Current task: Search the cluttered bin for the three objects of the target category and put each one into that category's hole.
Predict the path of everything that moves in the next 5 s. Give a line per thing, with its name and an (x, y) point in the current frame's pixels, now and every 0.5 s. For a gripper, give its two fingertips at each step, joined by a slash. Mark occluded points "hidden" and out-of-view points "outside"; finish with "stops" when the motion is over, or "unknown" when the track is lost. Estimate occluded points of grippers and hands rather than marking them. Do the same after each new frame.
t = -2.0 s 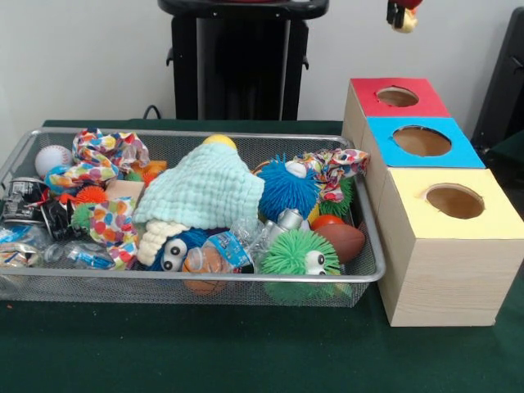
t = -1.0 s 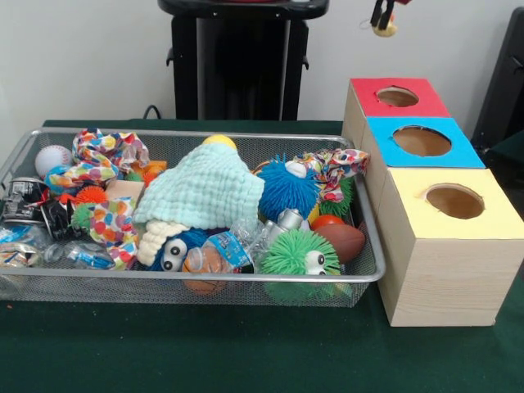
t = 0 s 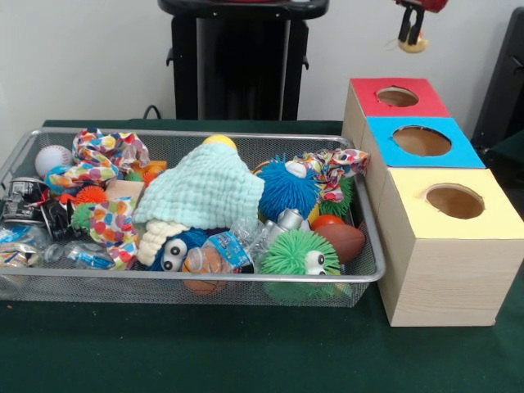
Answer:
yellow plush duck: (413, 42) (422, 53) (394, 70) (381, 78) (390, 78) (410, 75) (409, 76) (404, 79) (409, 84) (411, 84) (404, 81)
gripper: (403, 42)/(403, 42) (412, 54)/(412, 54) (383, 71)/(383, 71) (360, 84)/(360, 84) (389, 83)/(389, 83) (407, 79)/(407, 79) (405, 86)/(405, 86) (397, 99)/(397, 99) (402, 103)/(402, 103) (407, 95)/(407, 95) (396, 88)/(396, 88)

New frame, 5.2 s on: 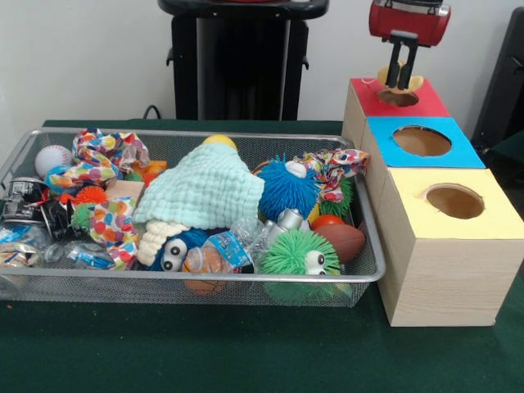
yellow plush duck: (400, 80) (391, 84) (387, 85) (388, 84) (391, 82) (394, 81) (401, 86) (407, 92) stops
gripper: (391, 87)/(391, 87) (383, 91)/(383, 91) (379, 98)/(379, 98) (385, 99)/(385, 99) (390, 98)/(390, 98) (393, 97)/(393, 97) (402, 100)/(402, 100) (410, 103)/(401, 101) (420, 104)/(392, 99) (426, 99)/(398, 94) (441, 83)/(412, 79)

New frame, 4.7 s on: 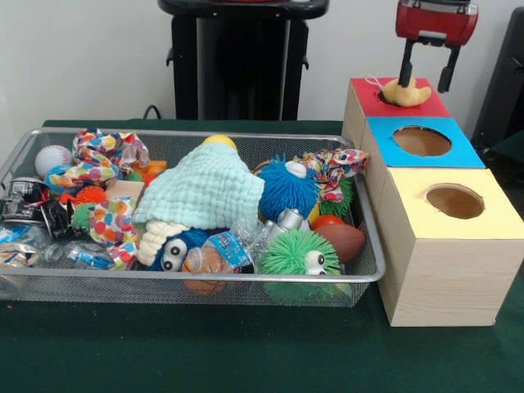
gripper: (433, 91)/(404, 87) (444, 82)/(415, 78) (423, 77)/(423, 77) (407, 73)/(407, 73) (390, 80)/(390, 80) (389, 82)/(389, 82) (389, 82)/(389, 82) (389, 80)/(389, 80) (394, 80)/(394, 80) (403, 80)/(403, 80) (407, 78)/(407, 78)

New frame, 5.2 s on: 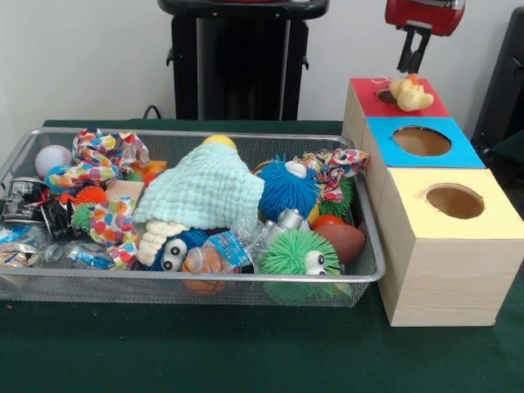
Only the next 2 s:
gripper: (403, 72)/(403, 72) (398, 50)/(398, 50) (401, 46)/(401, 46) (375, 47)/(375, 47) (356, 65)/(356, 65)

